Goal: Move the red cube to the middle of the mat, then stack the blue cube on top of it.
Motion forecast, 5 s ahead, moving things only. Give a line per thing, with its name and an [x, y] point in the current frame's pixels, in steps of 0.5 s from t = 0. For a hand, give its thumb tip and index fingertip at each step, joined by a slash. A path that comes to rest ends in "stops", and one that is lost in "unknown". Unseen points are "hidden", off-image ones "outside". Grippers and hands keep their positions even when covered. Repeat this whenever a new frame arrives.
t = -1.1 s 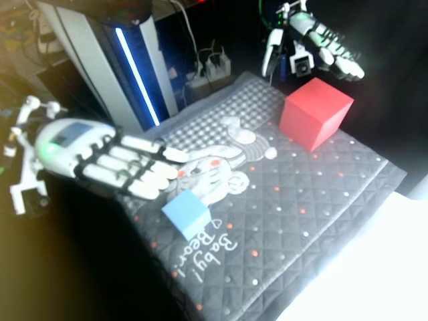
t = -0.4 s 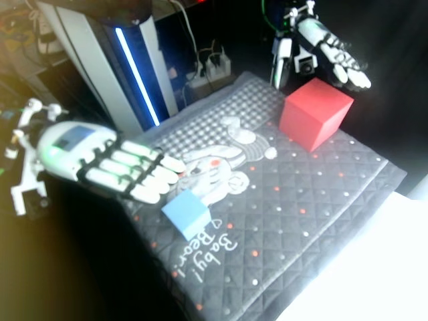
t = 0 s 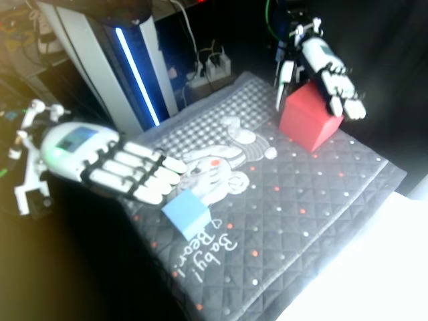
red cube: [315, 114] [310, 112] [305, 108] [285, 127] [260, 142] [252, 146] stops
light blue cube: [187, 214] [187, 214] [187, 214] [187, 214] [187, 214] [187, 214] hidden hidden hidden hidden [238, 116]
left robot hand: [138, 171]/[186, 169] [136, 174]/[183, 175] [138, 174]/[185, 174] [138, 175]/[185, 175] [137, 177]/[184, 178] [137, 183]/[182, 184] [146, 186]/[188, 185] [161, 184]/[200, 181] [176, 183]/[212, 177] [195, 161]/[235, 151] [216, 126]/[267, 110]
right robot hand: [278, 109]/[338, 114] [276, 111]/[314, 123] [270, 104]/[310, 108] [242, 116]/[276, 122] [227, 124]/[265, 147] [230, 109]/[284, 129] [242, 93]/[308, 104] [253, 84]/[330, 87] [265, 75]/[353, 70] [272, 71]/[362, 64] [275, 71]/[364, 65]

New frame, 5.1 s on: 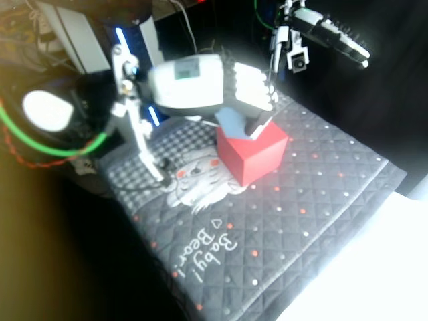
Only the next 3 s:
light blue cube: [238, 116] [245, 117] [251, 120] stops
left robot hand: [221, 119]/[273, 102] [230, 118]/[276, 102] [235, 118]/[285, 97] [236, 122]/[275, 76] [181, 149]/[224, 109] outside outside
right robot hand: [276, 72]/[364, 66] [282, 70]/[368, 64] [286, 69]/[370, 62] [285, 69]/[369, 62] [287, 65]/[370, 54] [290, 48]/[379, 34] [292, 25]/[393, 9]

